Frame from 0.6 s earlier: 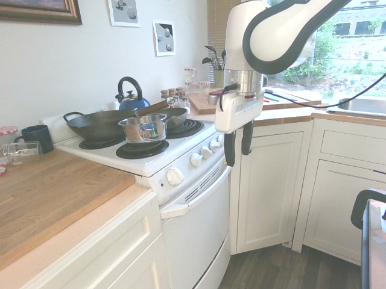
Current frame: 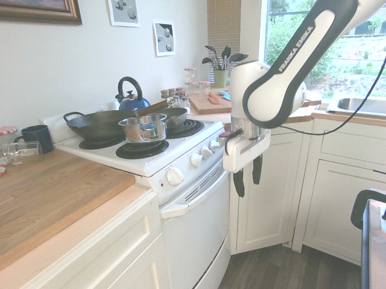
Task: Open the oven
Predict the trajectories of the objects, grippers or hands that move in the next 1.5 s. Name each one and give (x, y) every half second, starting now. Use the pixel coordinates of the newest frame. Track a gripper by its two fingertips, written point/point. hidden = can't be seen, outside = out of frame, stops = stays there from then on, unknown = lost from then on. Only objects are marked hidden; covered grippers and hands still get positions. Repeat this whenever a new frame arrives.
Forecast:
robot gripper: (242, 197)/(256, 184) (215, 191)/(229, 181) (202, 191)/(214, 181) (201, 198)/(212, 186)

